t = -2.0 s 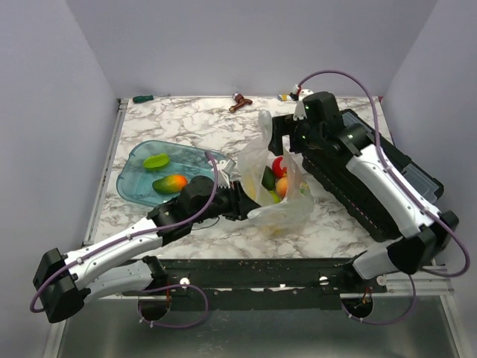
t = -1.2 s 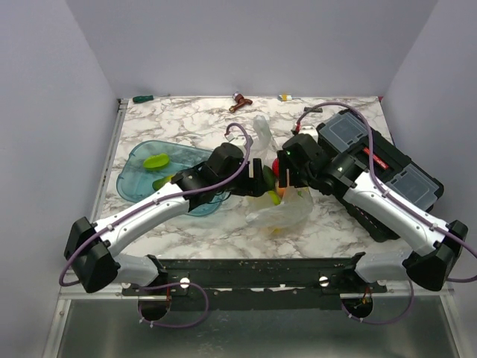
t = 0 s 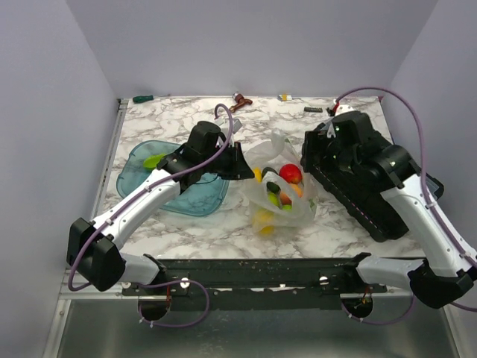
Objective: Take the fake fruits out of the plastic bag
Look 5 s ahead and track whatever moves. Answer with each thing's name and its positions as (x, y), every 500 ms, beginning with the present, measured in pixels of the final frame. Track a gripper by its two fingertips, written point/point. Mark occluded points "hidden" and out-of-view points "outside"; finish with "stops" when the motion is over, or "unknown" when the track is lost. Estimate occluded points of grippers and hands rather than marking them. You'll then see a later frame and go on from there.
translucent plastic bag: (280, 185) (280, 185) (279, 191) (279, 190) (279, 190) (278, 193) (273, 195) (273, 196) (274, 198) stops
round green lime: (288, 207) (288, 207) hidden (287, 211) (287, 211) (288, 211) (284, 214) (284, 215) (282, 219) hidden hidden
orange-pink peach: (291, 194) (290, 196) (296, 194) hidden hidden hidden (286, 200) (286, 202) (287, 203) hidden hidden
yellow lemon: (264, 221) (264, 221) hidden (268, 228) (268, 230) (268, 230) (260, 234) stops
long yellow fruit: (258, 177) (258, 177) hidden (256, 179) (256, 179) hidden (258, 198) hidden hidden hidden hidden
robot's left gripper: (254, 175)/(254, 175) (254, 175)/(255, 175) (251, 172)/(252, 172) (241, 175)/(250, 176) (241, 181)/(253, 189) (264, 182)/(277, 190) (279, 183)/(288, 187) (278, 202)/(287, 205) (281, 213)/(291, 218) stops
robot's right gripper: (303, 161)/(331, 159) (272, 189)/(284, 181) (259, 254)/(261, 252) (257, 207)/(281, 198) (279, 195)/(304, 194) (296, 195)/(296, 195) (293, 189)/(293, 189) (293, 188)/(293, 188) (293, 188)/(293, 188) (295, 182)/(295, 182) (295, 180)/(295, 180)

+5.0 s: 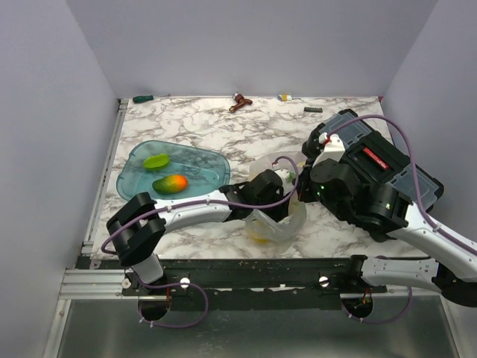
translucent plastic bag: (277, 198) (281, 200) (287, 201) stops
round green lime: hidden hidden hidden (307, 219) (299, 219) (273, 203) (245, 188) (201, 184) (200, 199) (202, 202) (205, 201)
long yellow fruit: hidden (259, 186) (259, 186) (260, 186) (260, 187) (259, 193) (257, 198) stops
robot's left gripper: (282, 217)/(289, 220) (285, 227)/(298, 234) (289, 222)/(305, 229) (295, 218)/(308, 222) (289, 215)/(302, 220) (277, 214)/(289, 222) (234, 187)/(247, 194) (185, 186)/(201, 184) (189, 200)/(204, 198) (195, 199)/(210, 198) (189, 199)/(214, 197)
robot's right gripper: (295, 180)/(295, 180) (299, 185)/(299, 185) (308, 193)/(308, 193) (306, 195)/(306, 195) stops

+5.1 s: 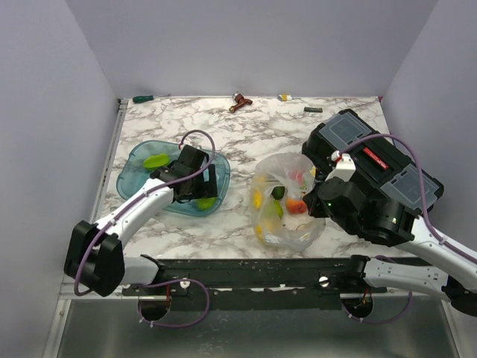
translucent plastic bag: (288, 201) (284, 200) (279, 200) (280, 203) (282, 209) (282, 208) (283, 205) (286, 201) (289, 203) stops
orange-pink peach: (297, 204) (291, 203) (284, 202) (282, 199) (281, 198) hidden hidden (288, 203) (292, 205) (291, 211) (286, 215)
light green pear: (274, 210) (272, 212) (271, 213) (274, 215) (280, 219) hidden hidden (277, 218) (277, 216) (275, 217) (273, 218)
red apple: (297, 179) (291, 181) (285, 182) (275, 180) (265, 179) (263, 178) hidden hidden hidden hidden (293, 205)
yellow lemon: (263, 233) (269, 236) (277, 240) (290, 233) (297, 222) (297, 222) (295, 223) (294, 224) (282, 236) stops
long yellow fruit: (257, 198) (256, 199) (255, 199) (256, 206) (256, 212) hidden (261, 220) (262, 216) (262, 212) (260, 210) (258, 206)
robot's left gripper: (189, 196)/(215, 194) (230, 188)/(244, 194) (259, 211)/(269, 221) (259, 211)/(269, 221) (270, 234)/(280, 247) (280, 212)/(294, 219) (274, 203)/(292, 208) (276, 190)/(298, 195) (283, 192)/(303, 197) (286, 198)/(301, 204) (287, 203)/(300, 210)
robot's right gripper: (306, 197)/(306, 197) (305, 196)/(305, 196) (297, 176)/(297, 176) (284, 169)/(284, 169) (294, 180)/(294, 180) (292, 181)/(292, 181) (293, 184)/(293, 184) (295, 188)/(295, 188) (300, 194)/(300, 194) (302, 195)/(302, 195) (306, 196)/(306, 196)

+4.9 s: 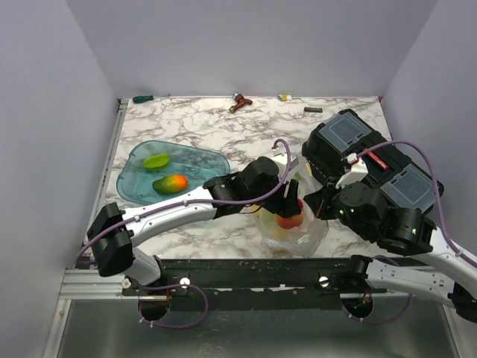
translucent plastic bag: (291, 204) (290, 204) (289, 204) (289, 204) (289, 204) (289, 204) (289, 204) (288, 203) (284, 203) (284, 212) (288, 215)
orange-pink peach: (289, 217) (260, 197) (210, 179) (206, 179) (211, 181) stops
light green pear: (273, 218) (273, 217) (273, 216) (273, 216) (273, 216) (273, 216) (273, 216) (275, 220) (283, 228) (285, 221) hidden
red apple: (294, 205) (292, 206) (293, 205) (292, 205) (292, 205) (291, 205) (291, 205) (291, 202) (291, 193) hidden hidden
dark green avocado: hidden (278, 197) (278, 197) (278, 197) (278, 197) (278, 197) (278, 197) (278, 197) hidden (272, 207) hidden
yellow lemon: (280, 235) (280, 234) (280, 233) (280, 233) (280, 233) (280, 233) (280, 233) (285, 235) (299, 234) (305, 223) (305, 225)
robot's left gripper: (287, 203)/(300, 211) (258, 188)/(271, 197) (196, 166)/(213, 166) (196, 171)/(210, 168) (203, 174)/(217, 171) (202, 175)/(221, 171) (213, 179)/(232, 177) (250, 203)/(262, 210) (236, 201)/(246, 209) (248, 217)/(260, 226) (273, 208)/(295, 220)
robot's right gripper: (306, 196)/(306, 196) (307, 196)/(307, 196) (306, 196)/(306, 196) (306, 194)/(306, 194) (305, 195)/(305, 195) (305, 195)/(305, 195) (306, 194)/(306, 194) (306, 192)/(306, 192) (290, 145)/(290, 145) (289, 203)/(289, 203) (296, 192)/(296, 192)

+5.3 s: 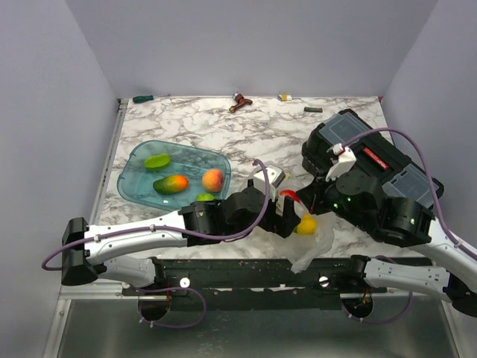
translucent plastic bag: (291, 216) (293, 211) (295, 204) (290, 201) stops
red apple: (289, 198) (293, 198) (297, 197) stops
yellow lemon: (305, 225) (306, 225) (306, 224) (303, 238) (300, 237) (299, 235) (298, 234) (299, 236) (301, 230) stops
long yellow fruit: hidden hidden (265, 203) (269, 194) (270, 195) (270, 194) (270, 194) (270, 193) (271, 197) (271, 197) hidden
robot's left gripper: (276, 206)/(299, 218) (274, 197)/(276, 198) (265, 156)/(265, 156) (232, 153)/(239, 157) (223, 165)/(245, 175) (262, 204)/(272, 212) (277, 209)/(284, 213) (271, 200)/(286, 213) (266, 197)/(280, 212) (270, 202)/(284, 217) (277, 206)/(291, 219)
robot's right gripper: (298, 192)/(298, 192) (305, 190)/(305, 190) (324, 181)/(324, 181) (315, 185)/(315, 185) (311, 185)/(311, 185) (311, 183)/(311, 183) (311, 184)/(311, 184) (311, 185)/(311, 185) (297, 202)/(327, 203) (316, 211)/(344, 216) (305, 217)/(333, 221)

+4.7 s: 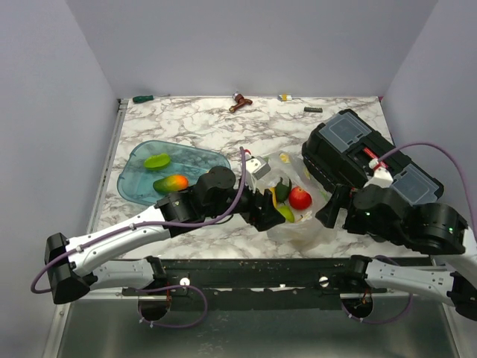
light green pear: (285, 213) hidden hidden hidden (285, 216) hidden hidden hidden (257, 194) (198, 182) (184, 199)
yellow lemon: (300, 236) (298, 228) (297, 226) (298, 224) (298, 229) (297, 239) stops
robot's left gripper: (271, 205)/(285, 219) (280, 208)/(295, 220) (286, 218)/(295, 224) (286, 211)/(294, 216) (285, 205)/(295, 210) (273, 208)/(290, 217) (272, 211)/(288, 220) (281, 200)/(296, 210) (246, 186)/(262, 195) (183, 180)/(203, 179) (173, 194)/(190, 188)
robot's right gripper: (318, 213)/(346, 218) (308, 220)/(326, 223) (313, 228)/(313, 228) (312, 226)/(312, 226) (312, 225)/(312, 225) (312, 224)/(312, 224) (312, 223)/(312, 223) (310, 223)/(310, 223) (308, 220)/(308, 220) stops

